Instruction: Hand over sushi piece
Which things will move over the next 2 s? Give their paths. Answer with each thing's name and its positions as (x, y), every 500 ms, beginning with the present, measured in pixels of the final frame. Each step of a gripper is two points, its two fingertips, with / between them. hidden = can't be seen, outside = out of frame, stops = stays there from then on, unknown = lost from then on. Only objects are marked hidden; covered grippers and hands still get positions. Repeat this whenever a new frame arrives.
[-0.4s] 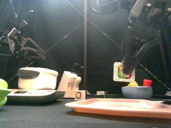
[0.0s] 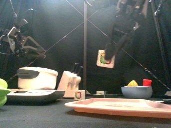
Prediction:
toy sushi piece: (106, 59) (72, 44) (65, 41) (65, 43) (66, 43)
left gripper: (46, 52)/(45, 57) (48, 43)/(46, 45) (50, 36)/(57, 45) (60, 39)/(60, 46) (63, 42)/(61, 46)
right gripper: (107, 60)/(107, 58) (72, 44)/(73, 44) (65, 42)/(67, 42) (65, 43)/(67, 43) (65, 44)/(67, 44)

